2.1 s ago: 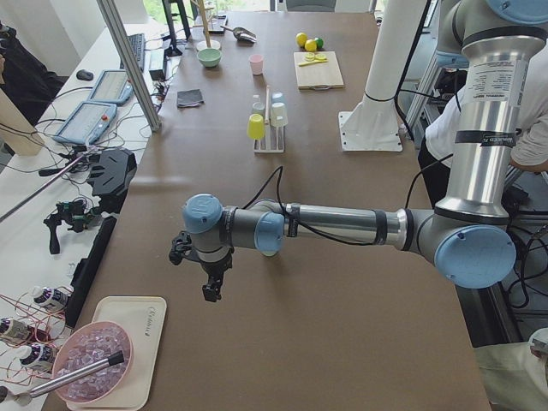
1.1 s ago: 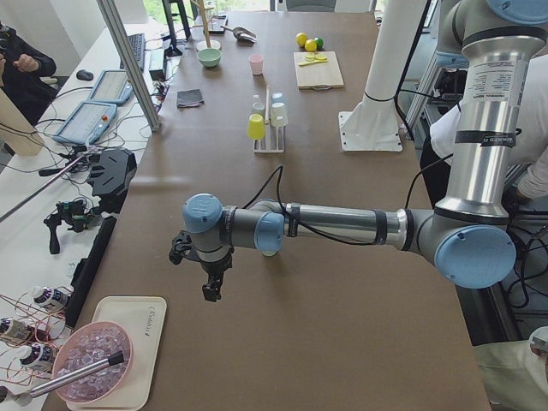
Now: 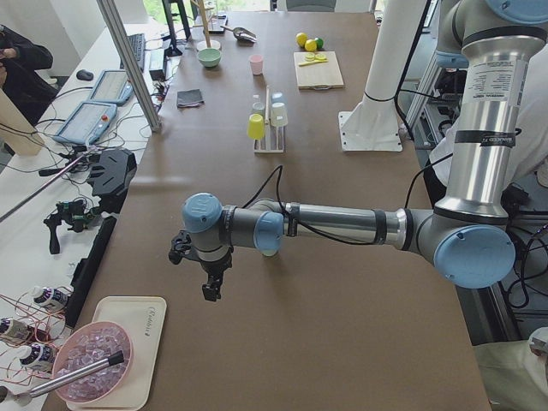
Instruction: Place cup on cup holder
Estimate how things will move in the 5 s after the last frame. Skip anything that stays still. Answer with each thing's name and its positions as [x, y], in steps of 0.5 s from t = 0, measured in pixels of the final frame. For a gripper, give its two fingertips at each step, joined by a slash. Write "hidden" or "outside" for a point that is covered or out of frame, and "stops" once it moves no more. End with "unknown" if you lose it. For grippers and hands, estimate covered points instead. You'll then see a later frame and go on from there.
robot's left gripper: [218, 297]/[228, 268] [218, 299]/[228, 271] [210, 289]/[222, 261] [195, 271]/[209, 244] [194, 256]/[210, 233] [203, 245]/[219, 225] [212, 248]/[226, 227] [223, 244]/[234, 223] [235, 246]/[245, 226] [245, 252]/[255, 232] [252, 253]/[262, 233]
robot's right gripper: [275, 9]/[275, 2] [265, 24]/[262, 15] [260, 36]/[255, 26] [245, 44]/[238, 35] [245, 60]/[235, 51] [249, 66]/[236, 58] [251, 67]/[238, 61] [252, 70]/[238, 65] [256, 73]/[241, 71] [257, 72]/[242, 71] [262, 71]/[246, 70]

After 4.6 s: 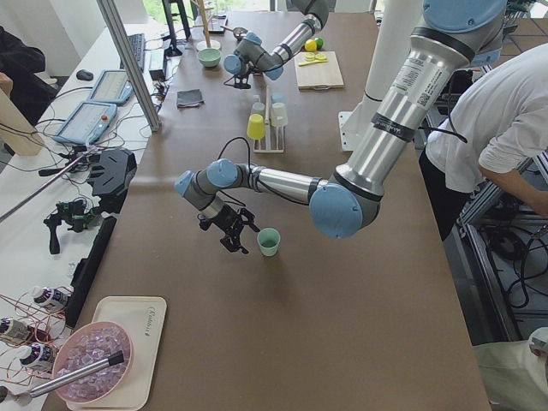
robot's left gripper: [247, 253]/[258, 233] [253, 254]/[263, 234] [257, 256]/[266, 236] [259, 258]/[267, 238] [260, 259]/[268, 238] [262, 259]/[269, 238] [263, 258]/[270, 238] [264, 258]/[271, 237] [265, 258]/[272, 238] [267, 259]/[274, 238] [270, 255]/[275, 240]
robot's right gripper: [259, 72]/[243, 71] [262, 71]/[247, 70] [264, 70]/[248, 69] [264, 69]/[249, 69] [265, 68]/[250, 68] [266, 67]/[251, 67] [267, 66]/[252, 66] [268, 64]/[253, 64] [270, 62]/[254, 62] stops

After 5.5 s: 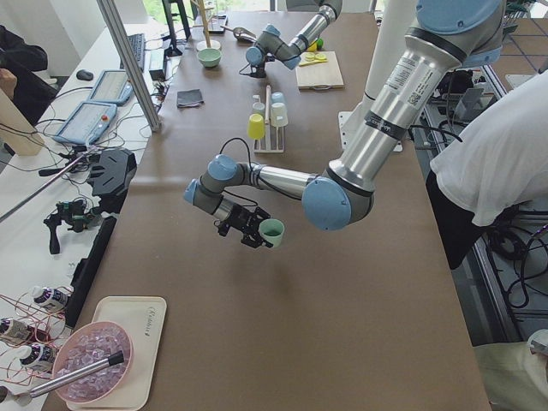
green cup: [271, 233] [266, 225] [258, 218] [249, 213] [238, 215] [222, 214] [206, 204] [195, 179] [196, 161] [197, 142] [206, 128]
robot's left gripper: [272, 247]/[278, 232] [266, 239]/[272, 224] [252, 234]/[261, 220] [243, 226]/[254, 215] [227, 229]/[240, 220] [210, 228]/[223, 221] [193, 215]/[204, 208] [182, 187]/[192, 179] [180, 166]/[191, 158] [181, 145]/[193, 137] [195, 128]/[208, 121]
robot's right gripper: [269, 60]/[254, 59] [269, 60]/[254, 59] [269, 61]/[254, 60] [268, 59]/[253, 58] [265, 53]/[250, 52] [265, 45]/[250, 43] [263, 39]/[249, 38] [263, 38]/[248, 37] [263, 40]/[249, 39] [263, 44]/[248, 44] [264, 50]/[249, 52]

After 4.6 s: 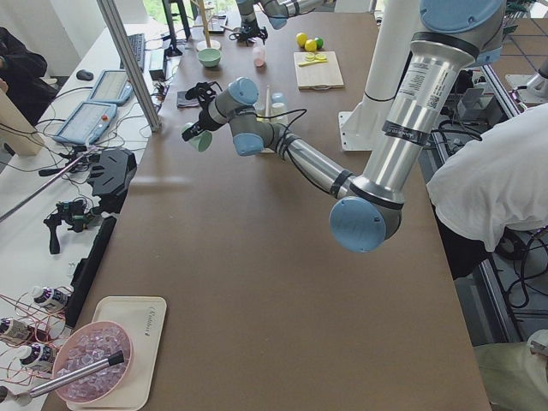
green cup: [197, 137] [209, 124] [222, 111] [234, 99] [244, 87] [262, 87] [279, 88] [281, 95] [279, 100] [279, 102] [280, 104]
pink cup: [259, 56] [258, 56] [258, 56] [258, 57] [258, 57] [258, 57] [257, 57] [255, 51] [252, 47] [249, 48] [245, 48]
robot's left gripper: [184, 140]/[197, 132] [197, 123]/[211, 117] [212, 111]/[226, 105] [224, 98]/[238, 92] [234, 86]/[248, 80] [251, 80]/[264, 74] [270, 86]/[283, 80] [273, 93]/[286, 88] [270, 98]/[282, 93] stops
robot's right gripper: [263, 45]/[248, 46] [264, 51]/[249, 53] [264, 54]/[249, 56] [265, 55]/[250, 58] [264, 58]/[250, 60] [265, 59]/[250, 61] [264, 60]/[252, 61] [261, 54]/[250, 54] [259, 50]/[248, 50] [254, 49]/[244, 48] [250, 51]/[239, 50]

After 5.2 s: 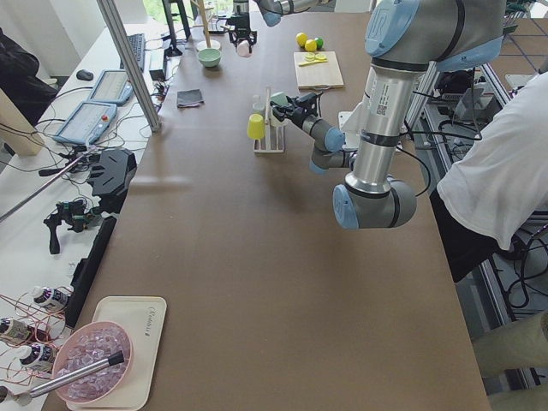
green cup: [280, 105] [280, 106] [280, 108] [279, 110] [279, 116] [279, 122] stops
pink cup: [244, 49] [232, 47] [227, 45] [225, 44] [226, 50] [228, 56] [235, 66] [244, 77] [254, 88] [255, 94] [256, 99]
robot's left gripper: [271, 103]/[282, 97] [271, 104]/[282, 98] [270, 105]/[281, 99] [270, 107]/[281, 101] [269, 110]/[281, 104] [269, 112]/[281, 106] [268, 111]/[284, 103] [267, 100]/[283, 91] [262, 92]/[279, 83] [246, 94]/[262, 86] [222, 137]/[237, 128]
robot's right gripper: [249, 53]/[237, 52] [236, 55]/[224, 50] [226, 49]/[215, 41] [229, 48]/[218, 41] [232, 51]/[220, 46] [230, 58]/[218, 54] [241, 70]/[228, 67] [256, 85]/[242, 82] [261, 91]/[247, 87] stops

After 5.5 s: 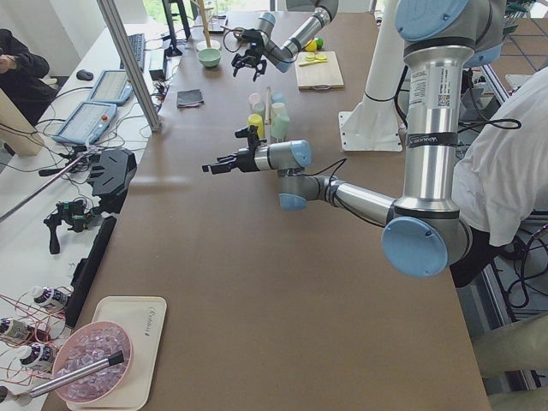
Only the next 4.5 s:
robot's left gripper: [203, 168]/[217, 161] [190, 220]/[205, 208] [209, 262]/[216, 240] [237, 282]/[233, 256] [246, 294]/[243, 266] [259, 295]/[255, 266] [274, 305]/[269, 276] stops
robot's right gripper: [252, 81]/[234, 76] [248, 64]/[233, 62] [258, 39]/[253, 35] [274, 20]/[275, 15] [281, 16]/[283, 10] [284, 13]/[287, 6] [283, 8]/[286, 1] stops

